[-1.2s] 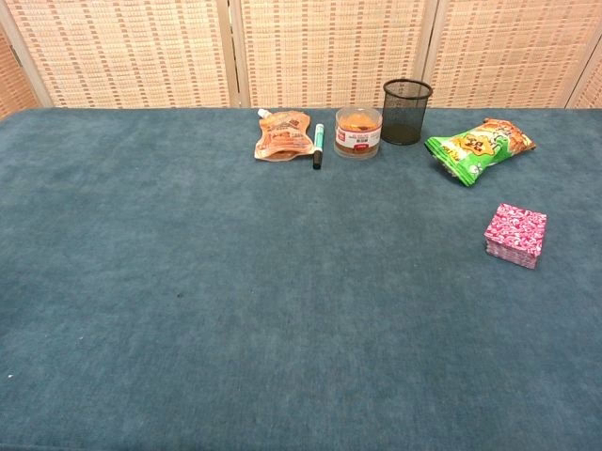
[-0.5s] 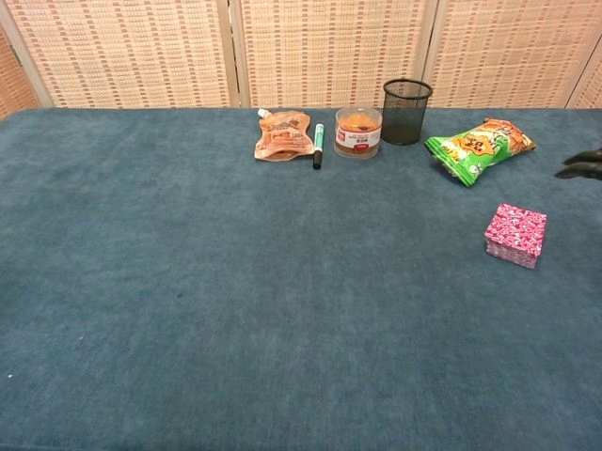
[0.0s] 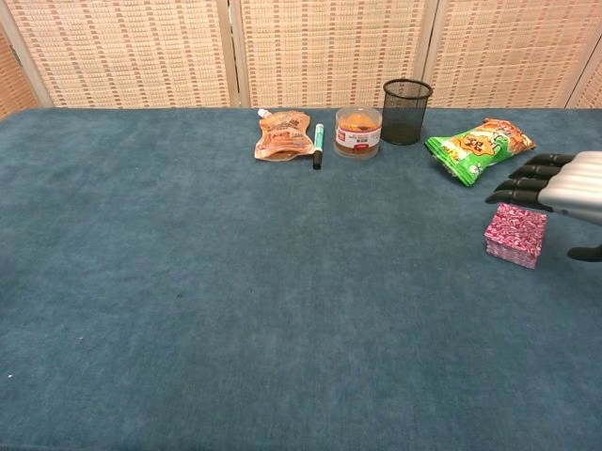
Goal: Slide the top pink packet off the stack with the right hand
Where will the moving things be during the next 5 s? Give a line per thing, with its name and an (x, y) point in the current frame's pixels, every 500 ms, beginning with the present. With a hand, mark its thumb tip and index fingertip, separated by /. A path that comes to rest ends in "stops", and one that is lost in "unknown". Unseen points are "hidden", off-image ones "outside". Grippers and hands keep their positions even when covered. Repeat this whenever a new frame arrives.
pink patterned packet: (516, 230) (516, 230) (517, 231) (518, 231) (518, 231) (520, 233) (519, 234) (521, 234) (517, 229) (513, 224) (467, 248)
right robot hand: (567, 253)/(485, 201) (546, 252)/(478, 211) (543, 250)/(483, 216) (541, 248)/(485, 218) (538, 249)/(481, 219) (539, 251)/(489, 225) (539, 251)/(487, 225) (540, 251)/(490, 226) (536, 247)/(487, 221) (531, 241)/(483, 214) (484, 263)/(420, 230)

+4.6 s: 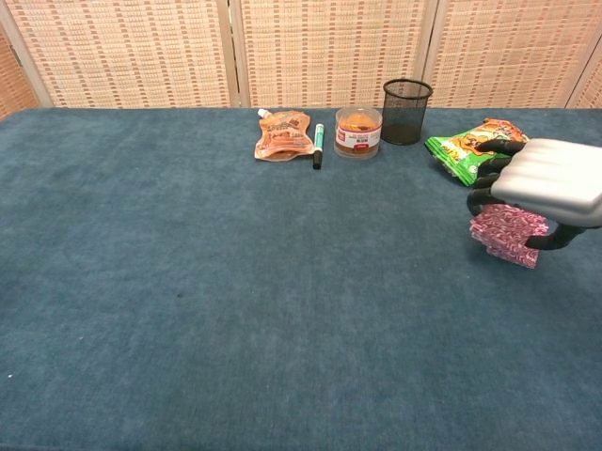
pink patterned packet: (508, 225) (456, 254) (425, 271) stops
pink patterned packet: (515, 238) (515, 238) (515, 238) (515, 238) (515, 238) (515, 238) (515, 238) (516, 239) (516, 235) (507, 255) (507, 305)
right robot hand: (526, 242)/(476, 216) (473, 268)/(405, 233) (458, 273)/(377, 231) (509, 251)/(425, 208) (548, 249)/(468, 211) (542, 253)/(476, 225) (537, 252)/(481, 231) (536, 254)/(485, 234) (534, 250)/(486, 230) (529, 270)/(474, 248) (535, 318)/(451, 290)

